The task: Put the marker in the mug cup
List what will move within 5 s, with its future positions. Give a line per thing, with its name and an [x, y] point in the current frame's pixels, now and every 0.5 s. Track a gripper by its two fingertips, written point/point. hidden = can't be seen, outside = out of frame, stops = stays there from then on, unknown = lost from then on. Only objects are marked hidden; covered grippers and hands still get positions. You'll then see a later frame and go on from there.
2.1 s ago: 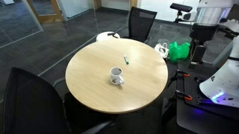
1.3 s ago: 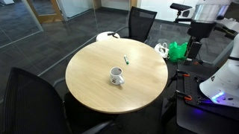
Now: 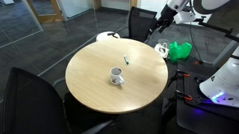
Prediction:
gripper: [159, 32]/[150, 34] [152, 35]/[143, 36] [152, 35]/[143, 36] [150, 38]/[139, 39] [141, 43]/[131, 43] [137, 47]/[127, 47] [134, 52]/[124, 52] [133, 55]/[124, 55] [133, 56]/[124, 56] [133, 58]/[124, 58] [130, 59]/[126, 59]

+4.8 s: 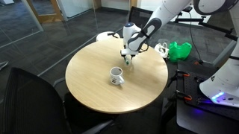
white marker with green cap: [126, 60] [126, 57] [127, 55] [128, 50] [131, 42] [134, 38] [135, 38] [134, 39] [132, 40] stops
gripper: [131, 58]/[125, 59] [129, 59]/[127, 59] [128, 58]/[126, 58] [127, 50]/[125, 50] [130, 40]/[128, 41] [135, 37]/[134, 38] [135, 38]/[134, 39] [130, 41]/[129, 41] stops

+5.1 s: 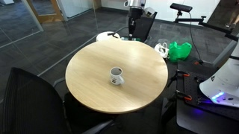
white marker with green cap: [131, 39] [130, 41] [128, 43] [127, 46] [123, 48] [118, 50] [117, 52] [116, 54] [115, 59] [116, 65] [115, 67]
gripper: [130, 40]/[130, 40] [129, 42]/[129, 42] [128, 46]/[129, 46] [126, 48]/[128, 48] [123, 49]/[125, 49] [116, 51]/[119, 51] [115, 53]/[118, 53] [115, 55]/[118, 56] [113, 60]/[116, 60] [115, 66]/[117, 66] [114, 68]/[117, 68]

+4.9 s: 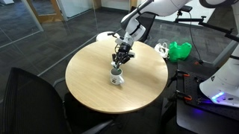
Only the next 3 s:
white marker with green cap: [116, 67] [114, 67] [115, 73] [115, 76] stops
gripper: [115, 68]/[117, 68] [113, 68]/[115, 68] [113, 69]/[115, 70] [111, 68]/[118, 70] [106, 60]/[117, 64] [105, 52]/[117, 58] [108, 45]/[122, 51]

